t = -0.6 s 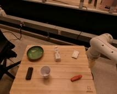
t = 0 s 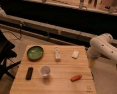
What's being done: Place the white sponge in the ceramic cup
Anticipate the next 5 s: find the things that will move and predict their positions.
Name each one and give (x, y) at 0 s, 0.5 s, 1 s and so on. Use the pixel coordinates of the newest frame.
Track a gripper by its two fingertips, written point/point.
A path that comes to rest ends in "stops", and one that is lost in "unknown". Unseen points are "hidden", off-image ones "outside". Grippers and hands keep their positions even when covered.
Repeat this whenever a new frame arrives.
robot's right gripper: (89, 67)/(86, 54) (89, 67)/(86, 54) (89, 67)/(86, 54) (90, 68)/(85, 52) (90, 68)/(85, 52) (89, 67)/(84, 51) (89, 66)/(84, 51) (89, 66)/(83, 51) (88, 65)/(83, 50) (88, 65)/(83, 50) (87, 64)/(82, 50)

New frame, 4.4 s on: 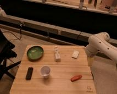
robot's right gripper: (88, 65)/(83, 50) (87, 64)/(82, 50) (87, 64)/(82, 49) (86, 63)/(81, 49) (85, 62)/(81, 48) (84, 62)/(80, 48) (84, 61)/(79, 48) (83, 60)/(78, 47) (82, 60)/(78, 47) (81, 59)/(77, 47) (81, 59)/(77, 47)

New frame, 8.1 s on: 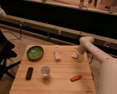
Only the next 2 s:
robot's right gripper: (80, 60)/(74, 50) (79, 61)/(73, 50) (76, 59)/(73, 53) (76, 56)/(75, 55) (76, 55)/(75, 55)

